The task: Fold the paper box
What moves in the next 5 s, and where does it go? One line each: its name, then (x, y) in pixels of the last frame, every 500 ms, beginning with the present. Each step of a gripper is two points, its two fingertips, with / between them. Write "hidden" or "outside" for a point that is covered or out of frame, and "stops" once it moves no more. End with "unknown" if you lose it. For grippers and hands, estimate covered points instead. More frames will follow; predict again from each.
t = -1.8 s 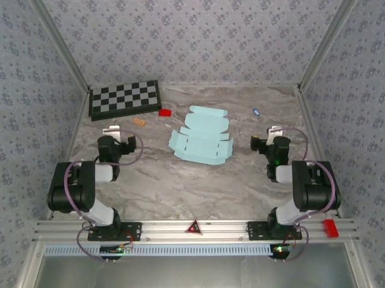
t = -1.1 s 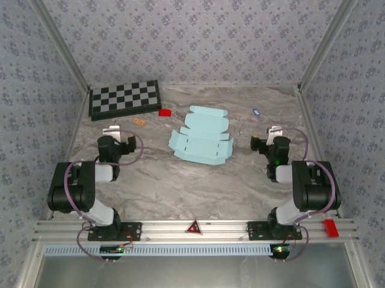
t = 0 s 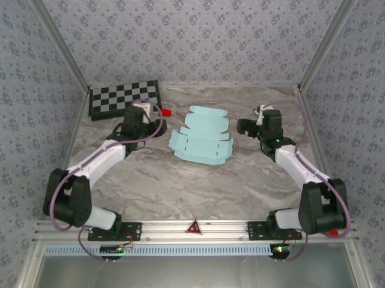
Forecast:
light blue paper box: (202, 137) (202, 137) (203, 138) (206, 140) (208, 143) (207, 145) (206, 147) (208, 150) (207, 154) (205, 157) (204, 157)
robot's left gripper: (150, 124)/(163, 123) (192, 140)/(192, 140) (196, 150)/(196, 150) (191, 151)/(192, 151) (190, 139)/(190, 139) (191, 136)/(194, 136) (191, 149)/(192, 148) (190, 148)/(190, 148) (196, 140)/(198, 140) (195, 139)/(198, 139) (194, 124)/(200, 123)
robot's right gripper: (242, 122)/(262, 125) (219, 122)/(223, 122) (213, 125)/(215, 125) (218, 135)/(219, 135) (218, 154)/(219, 154) (210, 152)/(211, 152) (223, 150)/(224, 150) (219, 166)/(220, 165) (198, 171)/(199, 171) (201, 162)/(202, 161) (210, 150)/(211, 150)

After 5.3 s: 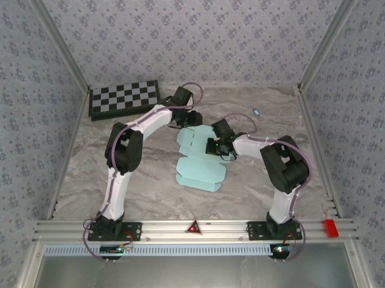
robot's left gripper: (192, 124)/(199, 123) (186, 127)/(196, 126) (181, 124)/(191, 124) (184, 126)/(193, 126) (190, 123)/(197, 123) (196, 120)/(200, 121) (197, 124)/(202, 124) (188, 124)/(196, 124) (168, 138)/(178, 137) (176, 144)/(185, 142) (178, 143)/(185, 142)

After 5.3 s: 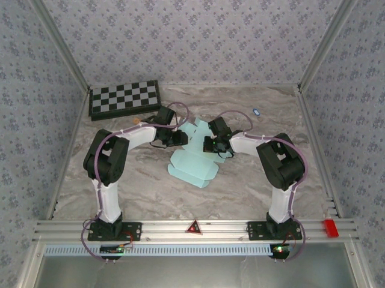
robot's left gripper: (181, 143)/(186, 142) (187, 143)/(192, 143) (187, 143)/(193, 143) (183, 136)/(187, 136) (194, 149)/(194, 149) (196, 152)/(196, 152) (196, 155)/(196, 155) (196, 155)/(196, 155) (196, 155)/(196, 155) (192, 154)/(196, 154) (181, 157)/(185, 157)
robot's right gripper: (207, 147)/(208, 148) (207, 148)/(207, 148) (208, 148)/(208, 148) (211, 144)/(213, 144) (225, 133)/(230, 133) (222, 127)/(230, 127) (221, 127)/(230, 126) (218, 129)/(225, 128) (218, 131)/(222, 131) (220, 132)/(220, 132) (222, 123)/(222, 123)

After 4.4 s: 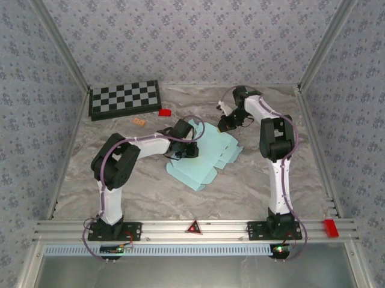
light blue paper box: (203, 155) (203, 148) (204, 144) (204, 144) (203, 144) (202, 145) (202, 146) (202, 146) (197, 154) stops
robot's left gripper: (195, 154)/(196, 154) (181, 157)/(187, 156) (183, 158)/(184, 158) (188, 158)/(188, 158) (190, 157)/(190, 157) (191, 157)/(191, 157) (192, 157)/(192, 157) (188, 157)/(193, 155) (169, 146)/(177, 144) (148, 140)/(157, 137) (152, 133)/(161, 130)
robot's right gripper: (220, 132)/(221, 131) (222, 123)/(222, 123) (220, 121)/(220, 121) (215, 121)/(215, 120) (210, 123)/(210, 123) (207, 126)/(207, 126) (206, 127)/(207, 127) (208, 125)/(208, 125) (207, 130)/(207, 129) (205, 130)/(205, 130) (202, 127)/(202, 127)

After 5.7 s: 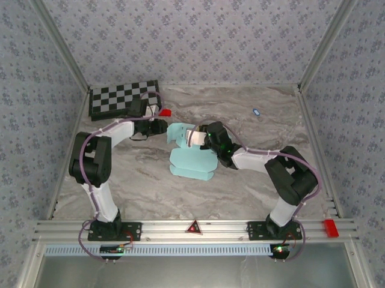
robot's left gripper: (159, 130)/(166, 129) (168, 133)/(174, 133) (170, 136)/(176, 137) (174, 136)/(179, 138) (176, 136)/(181, 138) (178, 136)/(183, 138) (178, 136)/(183, 138) (179, 136)/(183, 137) (180, 135)/(183, 136) (183, 137)/(184, 137) (178, 139)/(179, 140)
robot's right gripper: (199, 128)/(199, 128) (199, 129)/(199, 128) (198, 129)/(198, 129) (198, 129)/(198, 129) (197, 131)/(197, 131) (197, 131)/(197, 131) (197, 132)/(197, 131) (197, 131)/(197, 131) (197, 131)/(197, 131) (196, 134)/(197, 128) (192, 133)/(197, 120)

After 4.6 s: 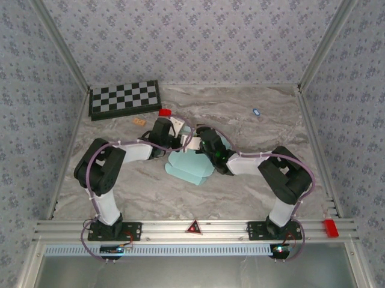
robot's left gripper: (183, 138)/(183, 138) (176, 140)/(176, 140) (167, 142)/(168, 142) (166, 146)/(167, 146) (166, 146)/(167, 145) (168, 144)/(169, 144) stops
robot's right gripper: (195, 135)/(198, 126) (192, 131)/(199, 117) (201, 126)/(213, 116) (208, 119)/(218, 114) (209, 127)/(211, 126) (206, 130)/(208, 129) (204, 133)/(205, 133) (200, 131)/(201, 131) (211, 131)/(211, 131) (218, 136)/(219, 136) (216, 139)/(216, 139)

